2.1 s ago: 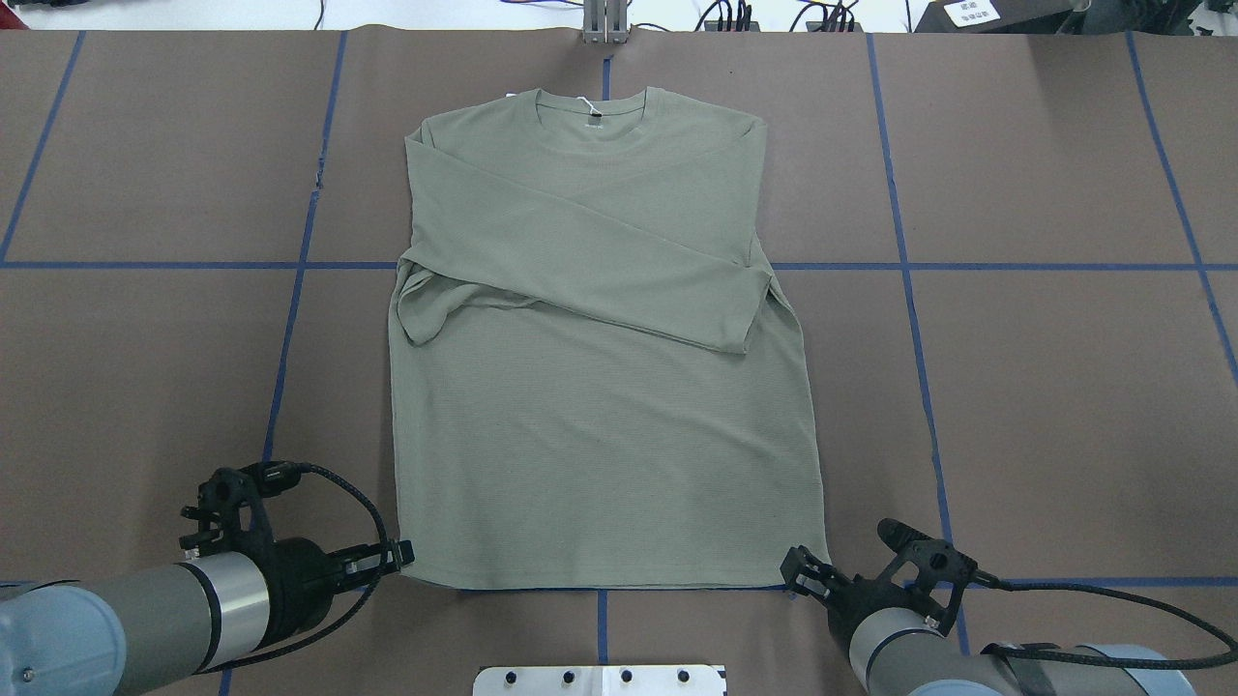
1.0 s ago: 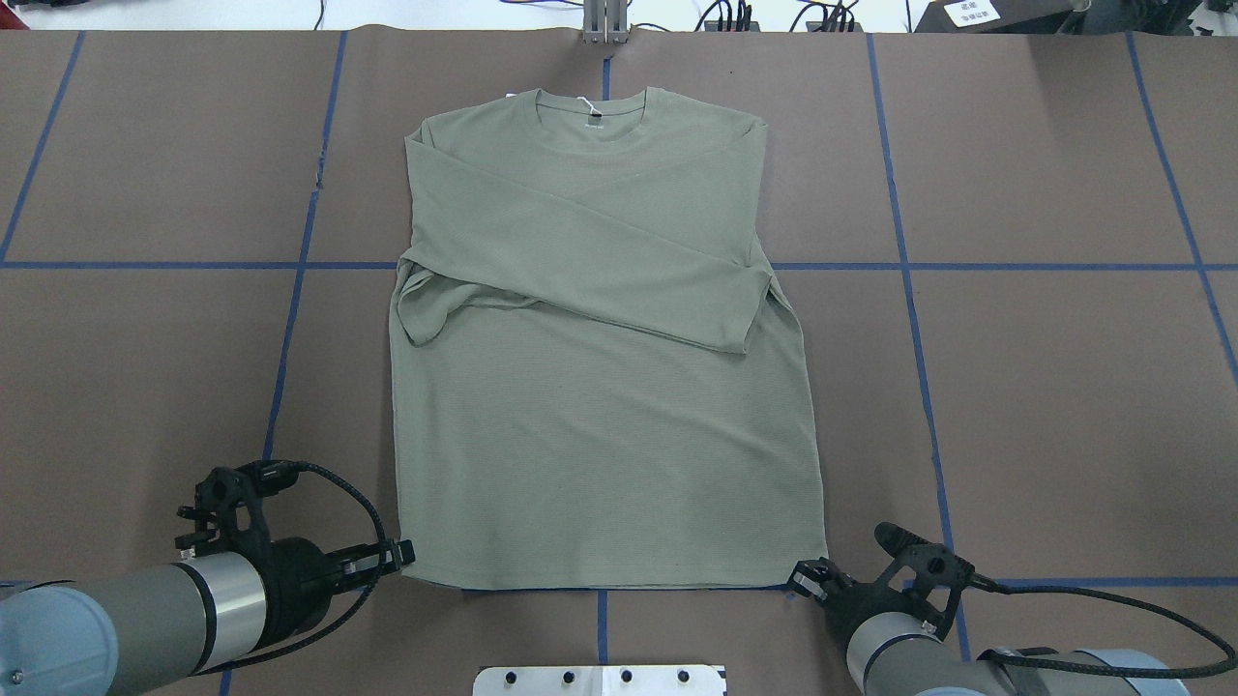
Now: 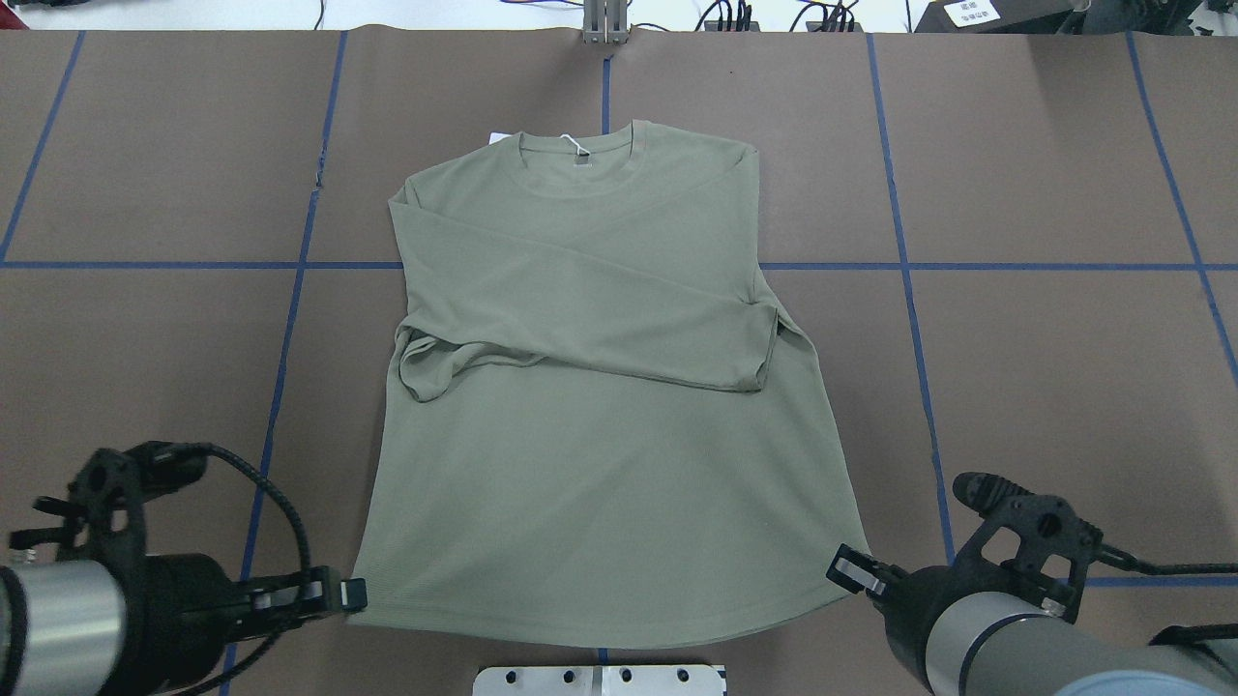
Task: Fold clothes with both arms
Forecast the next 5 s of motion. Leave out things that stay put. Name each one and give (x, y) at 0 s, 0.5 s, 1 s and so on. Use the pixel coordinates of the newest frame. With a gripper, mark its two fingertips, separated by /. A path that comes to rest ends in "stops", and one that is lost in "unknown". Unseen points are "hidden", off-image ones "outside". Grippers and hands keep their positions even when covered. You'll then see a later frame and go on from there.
olive green long-sleeve shirt: (602, 396) (597, 375) (592, 354) (586, 333) (581, 318) stops
robot's left gripper: (360, 588)/(362, 587) (313, 557)/(315, 556) (374, 380)/(376, 380) (376, 258)/(378, 258) (357, 195)/(359, 195) (363, 196)/(365, 196) (373, 208)/(374, 208) (353, 208)/(400, 214) (314, 294)/(379, 297) (350, 394)/(400, 386) (367, 422)/(411, 414)
robot's right gripper: (863, 570)/(865, 571) (876, 542)/(878, 543) (804, 377)/(805, 377) (793, 233)/(795, 234) (776, 179)/(778, 179) (763, 179)/(764, 180) (758, 189)/(760, 189) (736, 180)/(780, 190) (727, 177)/(797, 191) stops

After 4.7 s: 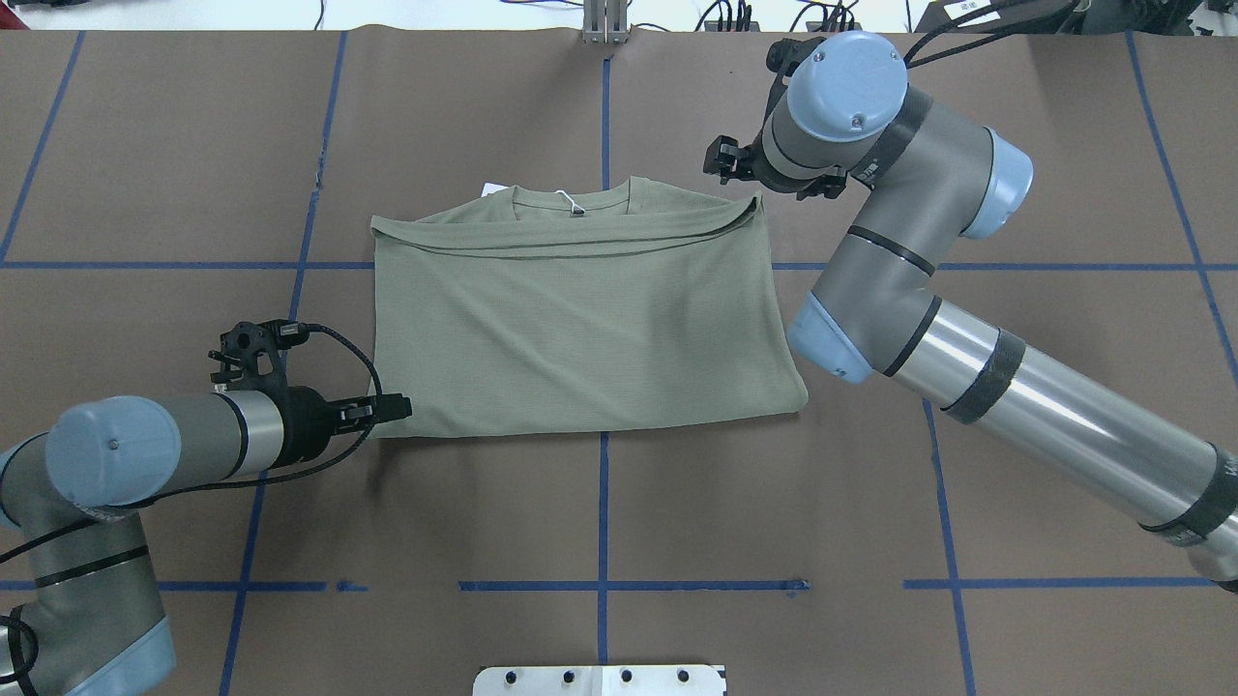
olive green long-sleeve shirt: (578, 315) (573, 317) (567, 318) (543, 319) (509, 285) (487, 251) stops
robot's left gripper: (362, 413)/(409, 404) (371, 423)/(408, 415) (379, 420)/(382, 419) (320, 374)/(323, 374) (282, 226)/(286, 226) (312, 125)/(317, 125) (304, 114)/(339, 120) (258, 137)/(321, 149) stops
robot's right gripper: (726, 178)/(796, 192) (726, 177)/(795, 191) (725, 177)/(795, 192) (726, 179)/(796, 193) (724, 180)/(794, 194) (716, 183)/(785, 197) (677, 195)/(743, 219) (625, 192)/(676, 223) (602, 223)/(656, 246) (605, 238)/(649, 254) (605, 247)/(646, 262)

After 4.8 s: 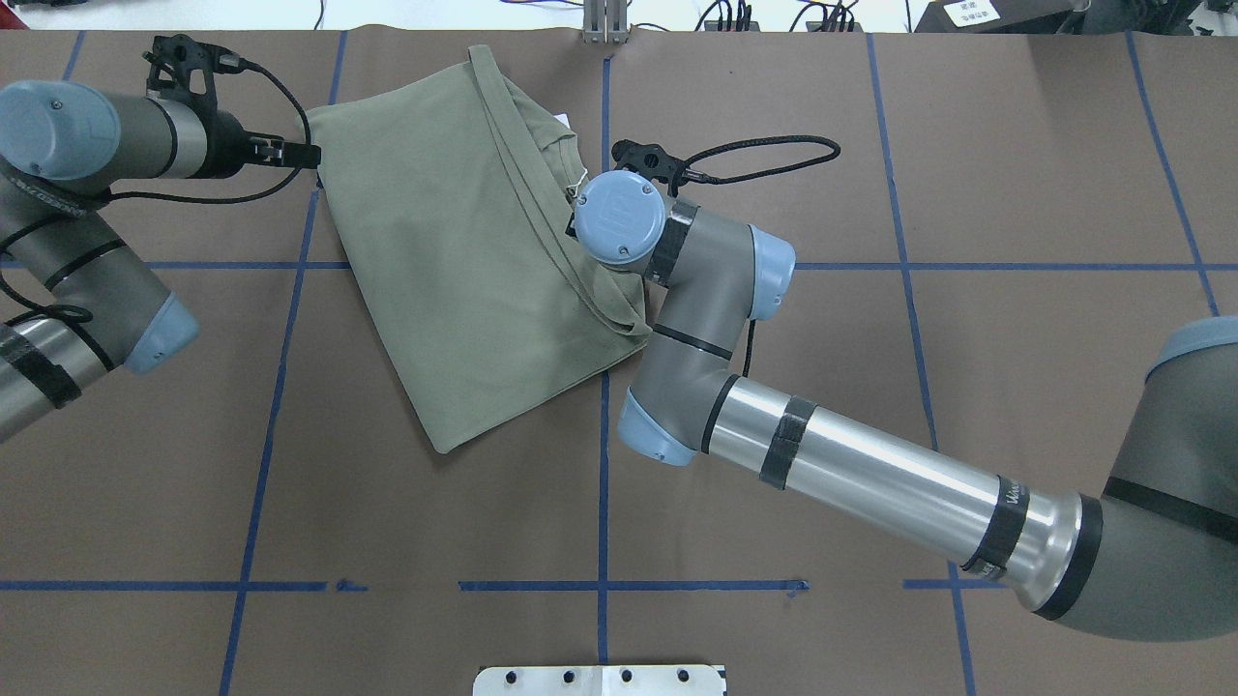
olive green long-sleeve shirt: (484, 244) (484, 244) (484, 244) (509, 273) (558, 329) (578, 347) stops
robot's right gripper: (605, 244)/(646, 259) (607, 250)/(643, 263) (619, 256)/(622, 256) (639, 297)/(641, 297) (692, 408)/(694, 408) (718, 427)/(722, 427) (690, 410)/(739, 415) (627, 409)/(700, 403) (637, 416)/(694, 404) (645, 420)/(697, 406) (663, 416)/(687, 409)

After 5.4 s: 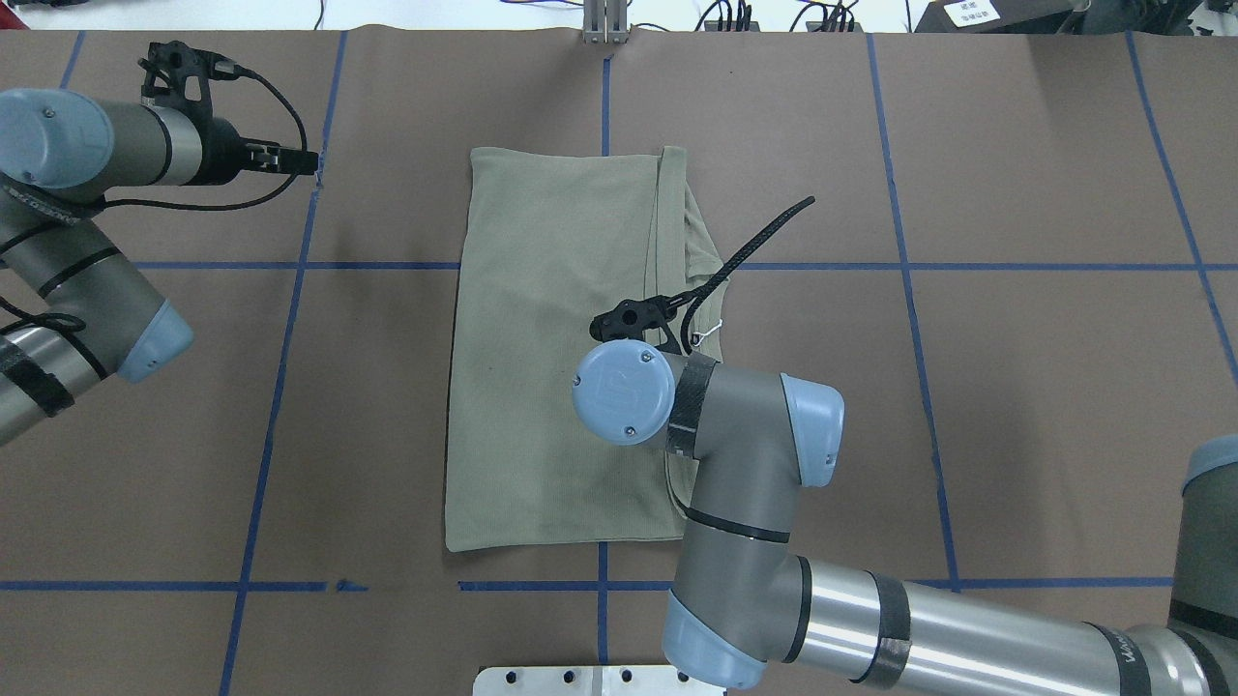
robot's right gripper: (668, 412)/(692, 405) (703, 410)/(729, 402) (754, 406)/(760, 404) (699, 364)/(720, 359) (637, 327)/(671, 321) (640, 329)/(688, 319) (654, 334)/(704, 322) (681, 336)/(729, 323) (737, 310)/(785, 296) (737, 289)/(789, 275) (652, 248)/(714, 238)

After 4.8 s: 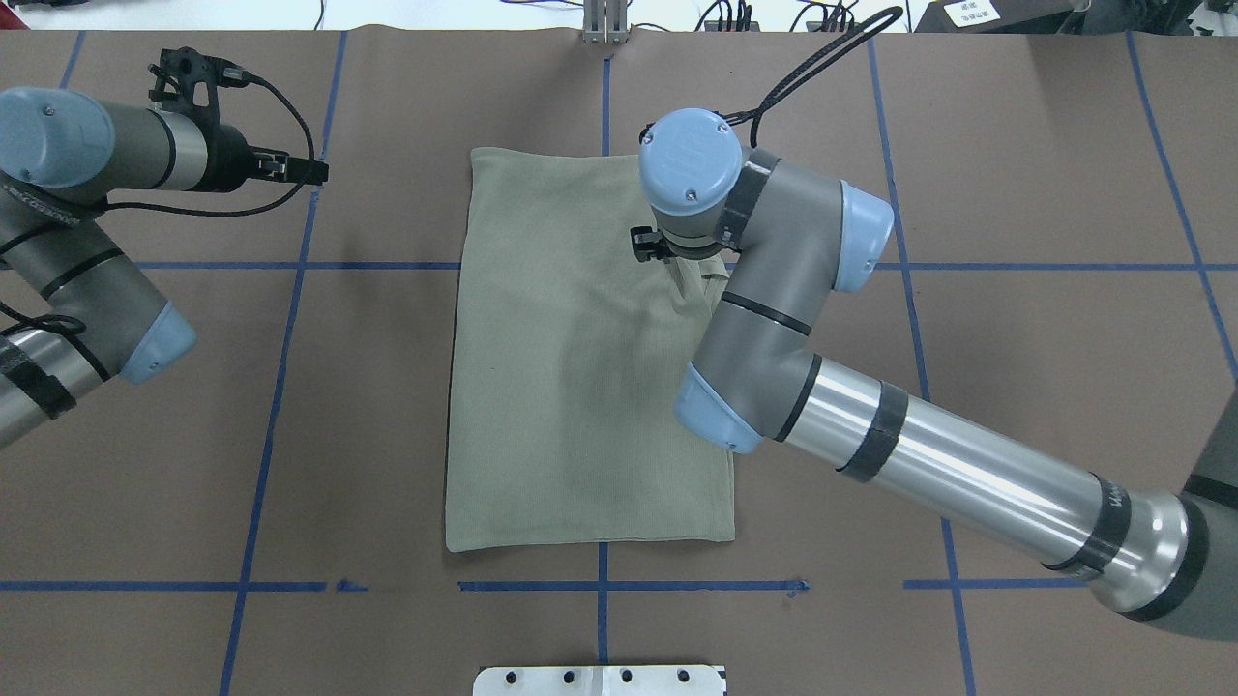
olive green long-sleeve shirt: (590, 350) (590, 350) (590, 350) (590, 350) (636, 327) stops
robot's left gripper: (265, 159)/(326, 172) (265, 160)/(326, 172) (266, 160)/(327, 173) (266, 160)/(327, 173) (266, 159)/(327, 172) (268, 158)/(329, 171) (295, 169)/(355, 172) (378, 282)/(441, 270) (455, 421)/(516, 395) (472, 484)/(525, 454) (477, 499)/(529, 470)
robot's right gripper: (671, 256)/(730, 246) (655, 251)/(714, 241) (670, 259)/(727, 248) (691, 263)/(746, 251) (741, 237)/(798, 223) (767, 208)/(828, 196) (756, 195)/(827, 193) (752, 268)/(824, 295) (725, 369)/(791, 410) (715, 398)/(776, 440) (716, 398)/(776, 440)

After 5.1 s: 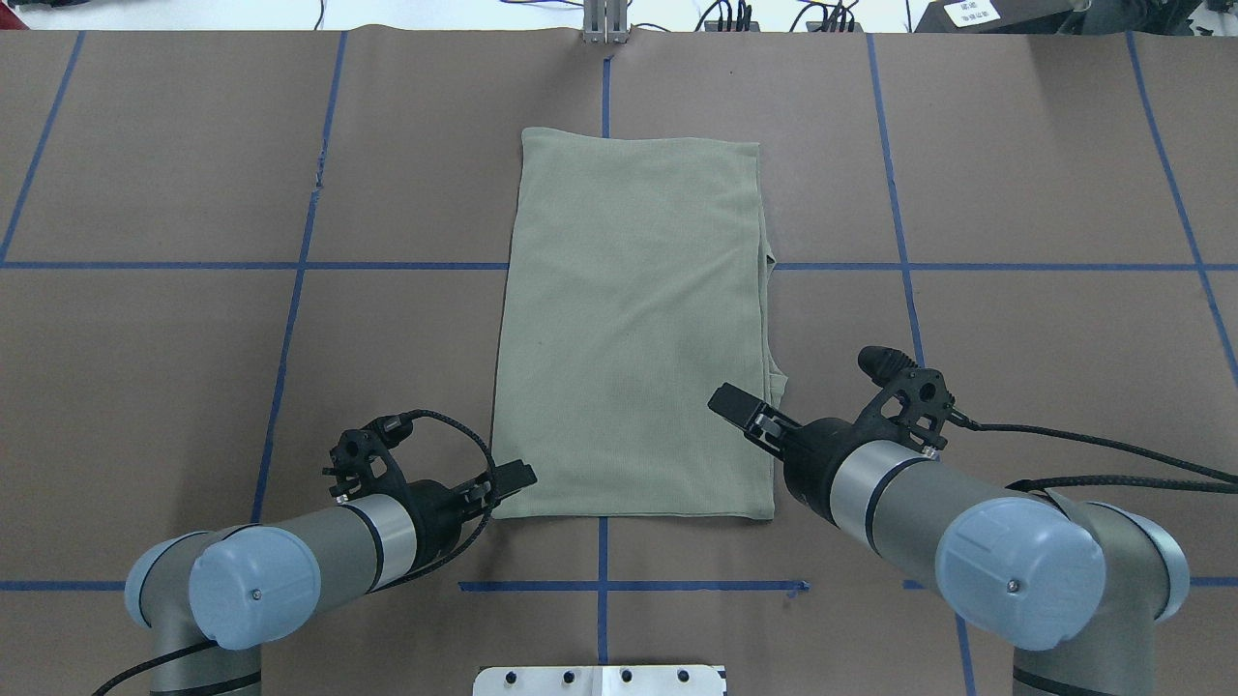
robot's left gripper: (481, 502)/(532, 473) (486, 507)/(537, 480) (488, 507)/(538, 481) (490, 507)/(539, 482) (495, 506)/(540, 483) (522, 493)/(526, 491) stops
robot's right gripper: (716, 398)/(776, 440) (716, 397)/(776, 439) (716, 397)/(776, 439) (716, 398)/(776, 439) (716, 399)/(776, 440) (714, 401)/(775, 442) (728, 422)/(778, 463) (692, 445)/(741, 486) (689, 462)/(739, 502) (689, 467)/(736, 505) (699, 468)/(720, 485)

